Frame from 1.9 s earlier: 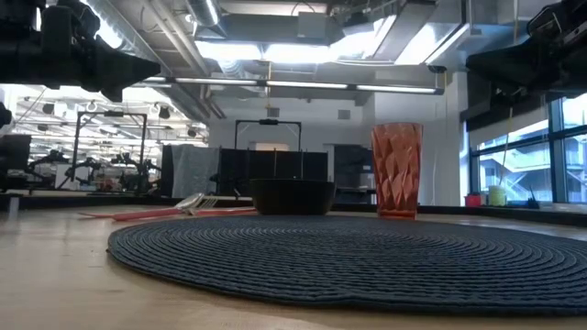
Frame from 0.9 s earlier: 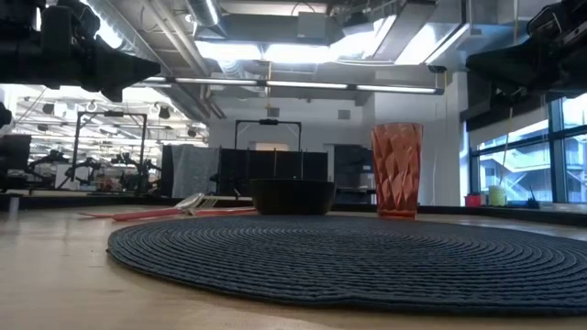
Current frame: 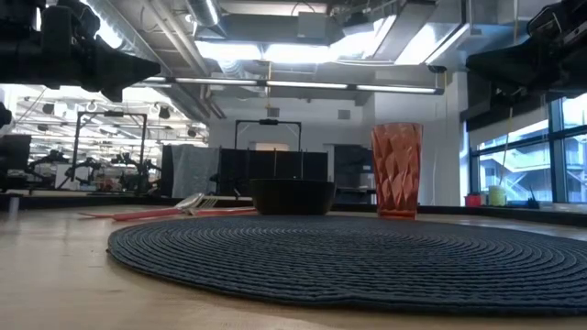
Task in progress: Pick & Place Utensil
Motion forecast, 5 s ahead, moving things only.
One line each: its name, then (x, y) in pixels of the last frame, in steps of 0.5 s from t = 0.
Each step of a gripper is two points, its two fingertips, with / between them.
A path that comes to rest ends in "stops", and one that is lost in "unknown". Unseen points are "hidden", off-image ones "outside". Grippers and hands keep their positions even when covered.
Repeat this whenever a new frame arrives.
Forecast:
robot's left gripper: (161, 69)/(161, 69) (161, 69)/(161, 69) (161, 69)/(161, 69) (161, 69)/(161, 69) (161, 69)/(161, 69) (161, 61)/(161, 61) (159, 45)/(159, 45) (160, 43)/(160, 43) (153, 20)/(153, 19) (160, 41)/(160, 40) (230, 50)/(230, 50)

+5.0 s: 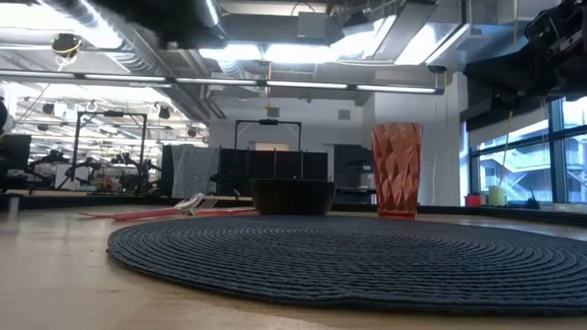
black bowl: (293, 196) (293, 196) (293, 196) (293, 196) (293, 196) (293, 196) (293, 196) (288, 195) (287, 182) (295, 159) (322, 138)
robot's left gripper: (230, 50)/(230, 50) (291, 109)/(291, 109) (296, 163)/(297, 163) (298, 159)/(300, 162) (297, 174)/(298, 175) (292, 191)/(292, 194) (293, 198)/(292, 202) (291, 199)/(291, 200) (289, 194)/(289, 194) (293, 155)/(293, 156) (301, 137)/(300, 137)

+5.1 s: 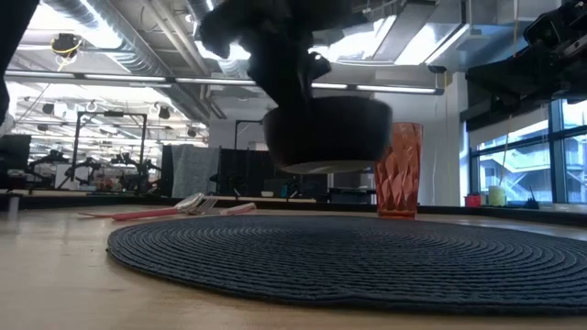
black bowl: (327, 134) (345, 133) (356, 140) (360, 196) stops
robot's left gripper: (311, 131)/(311, 131) (314, 130)/(313, 130) (314, 142)/(314, 142) (316, 201)/(316, 201) (321, 191)/(315, 192) (304, 104)/(291, 98) outside (245, 48)/(245, 47) (221, 66)/(221, 66) stops
robot's right gripper: (469, 76)/(467, 77) (469, 76)/(467, 77) (468, 76)/(467, 77) (468, 76)/(467, 77) (469, 76)/(467, 77) (469, 76)/(467, 77) (469, 76)/(468, 77) (469, 76)/(467, 77) (470, 72)/(468, 73) (470, 73)/(469, 75) (462, 58)/(462, 59)

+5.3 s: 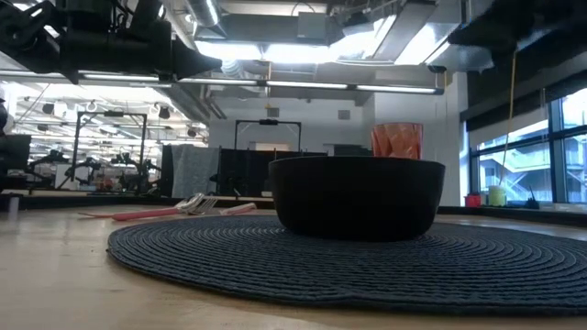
red faceted cup: (397, 170) (397, 170) (397, 170) (397, 170) (397, 170) (398, 170) (398, 170) (415, 139) (432, 126) (442, 150) (444, 157)
robot's right gripper: (447, 46)/(447, 46) (395, 51)/(395, 52) (410, 90)/(407, 90) (410, 100)/(403, 101) (406, 119)/(398, 119) (404, 136)/(398, 137) (403, 141)/(402, 141) (421, 111)/(421, 112) (444, 93)/(443, 93) (458, 116)/(457, 116) (456, 125)/(454, 125)

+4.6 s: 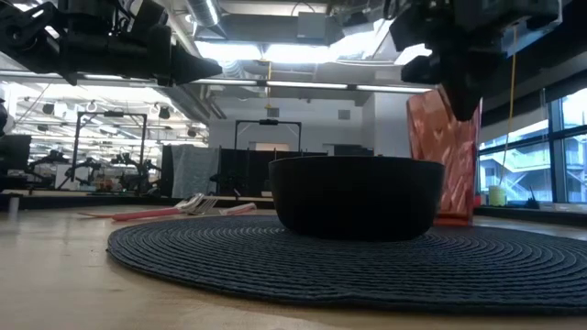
robot's right gripper: (458, 119)/(457, 120) (457, 125)/(452, 126) (456, 110)/(440, 115) outside outside (438, 36)/(438, 36) (434, 91)/(435, 91) (434, 110)/(434, 110) (434, 112)/(434, 112) (434, 102)/(434, 102) (434, 109)/(434, 109)

